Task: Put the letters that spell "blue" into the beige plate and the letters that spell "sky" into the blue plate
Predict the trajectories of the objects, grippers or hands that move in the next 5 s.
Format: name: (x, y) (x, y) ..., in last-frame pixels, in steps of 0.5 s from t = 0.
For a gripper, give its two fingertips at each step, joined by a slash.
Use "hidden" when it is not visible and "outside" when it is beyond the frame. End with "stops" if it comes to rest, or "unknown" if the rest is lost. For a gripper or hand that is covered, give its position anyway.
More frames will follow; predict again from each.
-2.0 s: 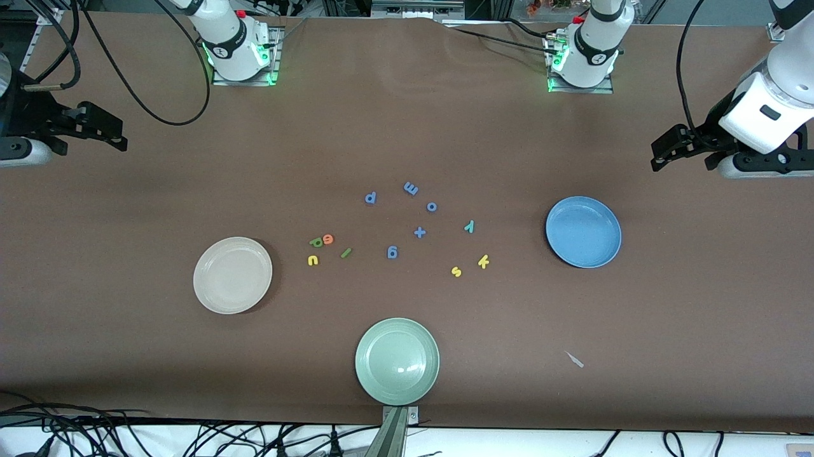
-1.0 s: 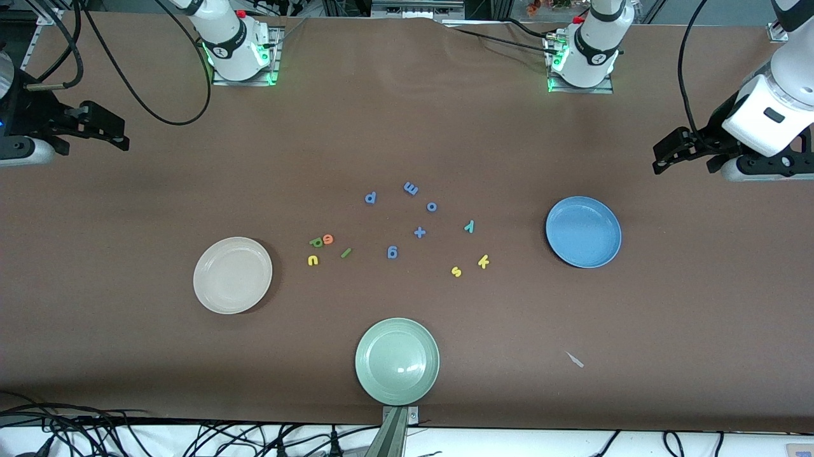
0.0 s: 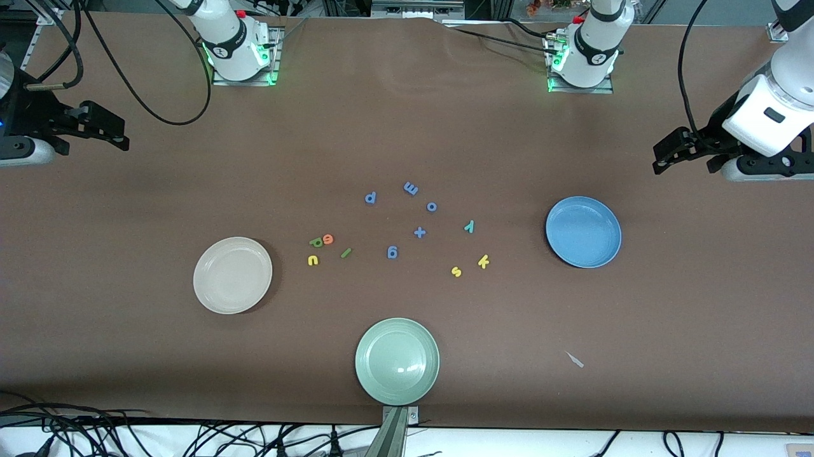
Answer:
robot's left gripper: (655, 170)/(705, 168) (655, 170)/(705, 168) (655, 170)/(705, 168) (655, 170)/(705, 168) (655, 170)/(705, 168) (655, 170)/(705, 168) (655, 170)/(705, 169) (655, 170)/(705, 169) (655, 170)/(705, 169) (655, 170)/(705, 169) (615, 181)/(662, 183)
robot's right gripper: (71, 150)/(125, 146) (71, 150)/(125, 146) (71, 150)/(125, 146) (71, 150)/(125, 146) (71, 150)/(126, 146) (71, 150)/(126, 146) (72, 150)/(126, 146) (74, 152)/(128, 148) (84, 157)/(136, 152) (146, 188)/(193, 182) (214, 225)/(255, 221)

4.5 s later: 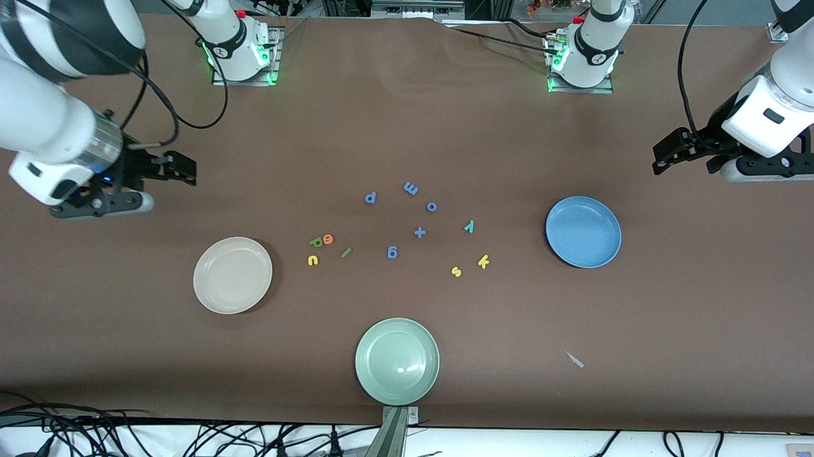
robot's left gripper: (655, 170)/(705, 169) (616, 181)/(663, 183) (551, 205)/(593, 212) (496, 245)/(532, 255) (484, 255)/(515, 273) (476, 252)/(503, 271) (474, 250)/(496, 266) (481, 258)/(488, 263) (508, 251)/(516, 256) (578, 239)/(586, 243) (558, 230)/(586, 243)
robot's right gripper: (144, 187)/(192, 182) (212, 224)/(254, 220) (269, 253)/(305, 250) (284, 260)/(319, 256) (291, 266)/(324, 262) (293, 268)/(326, 263) (293, 266)/(326, 261) (300, 267)/(319, 264) (304, 268)/(313, 266) (258, 273)/(268, 271) (230, 275)/(244, 271)

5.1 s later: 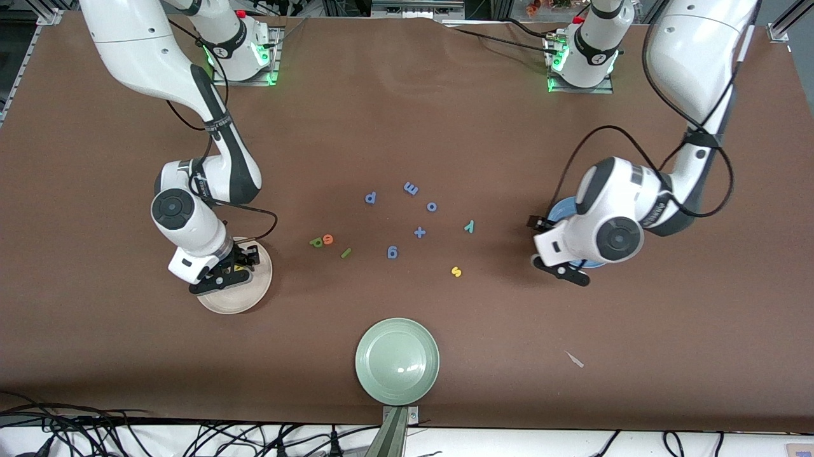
robot's left gripper: (537, 226)/(570, 239) (469, 215)/(503, 218) (453, 220)/(483, 222) (461, 223)/(483, 226) (473, 229)/(477, 229) (508, 235)/(512, 235) (573, 229)/(577, 230) (552, 229)/(580, 237) (536, 233)/(573, 243) (486, 259)/(520, 270) (469, 266)/(503, 265)
robot's right gripper: (229, 275)/(249, 269) (267, 257)/(291, 256) (299, 239)/(321, 246) (300, 239)/(320, 249) (303, 241)/(322, 251) (310, 241)/(325, 248) (312, 244)/(320, 249) (276, 256)/(285, 259) (248, 262)/(260, 263) (258, 257)/(283, 260) (316, 232)/(341, 240)

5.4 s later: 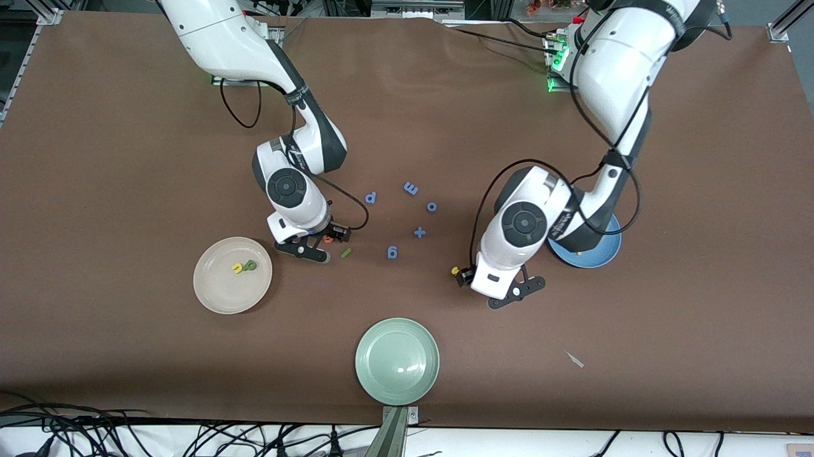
orange letter e: (328, 237) (328, 237) (328, 237) hidden hidden hidden hidden hidden (228, 286) stops
yellow letter s: (457, 272) (457, 272) (457, 272) hidden hidden hidden hidden hidden hidden hidden (575, 230)
robot's left gripper: (466, 280)/(496, 267) (458, 288)/(477, 272) (451, 284)/(469, 269) (446, 277)/(460, 266) (451, 273)/(457, 268) (486, 254)/(493, 250) (548, 239)/(556, 235) (574, 232)/(587, 228) (550, 235)/(588, 228) (571, 218)/(616, 224) (627, 172)/(680, 179)
robot's right gripper: (315, 232)/(340, 239) (314, 234)/(338, 240) (321, 238)/(334, 241) (294, 246)/(304, 249) (234, 256)/(245, 258) (228, 276)/(239, 276) (220, 286)/(236, 286) (248, 275)/(274, 276) (305, 252)/(330, 260) (329, 248)/(351, 259) (336, 248)/(353, 257)

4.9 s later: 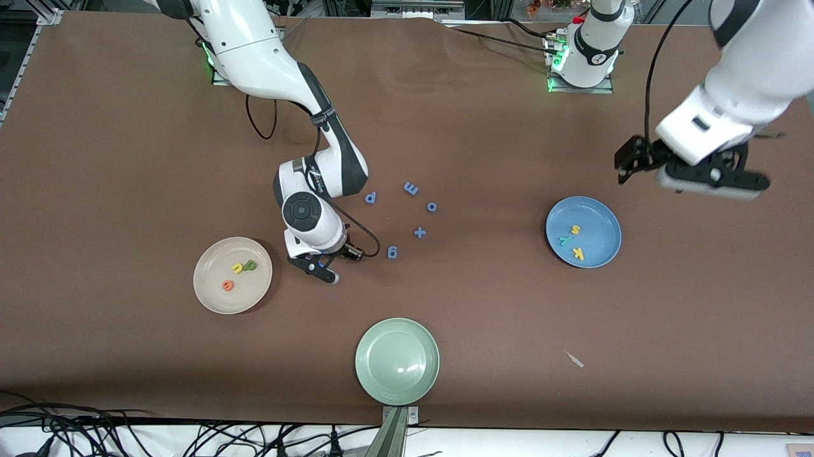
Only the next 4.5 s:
robot's left gripper: (621, 181)/(673, 189) (646, 145)/(696, 150) (654, 159)/(706, 164) stops
robot's right gripper: (335, 247)/(355, 257) (340, 254)/(343, 256) (298, 264)/(302, 264) (255, 276)/(259, 276) (237, 281)/(257, 281) (226, 272)/(257, 272) (159, 229)/(205, 227) (116, 192)/(164, 189) (97, 160)/(147, 157) (95, 161)/(146, 156)

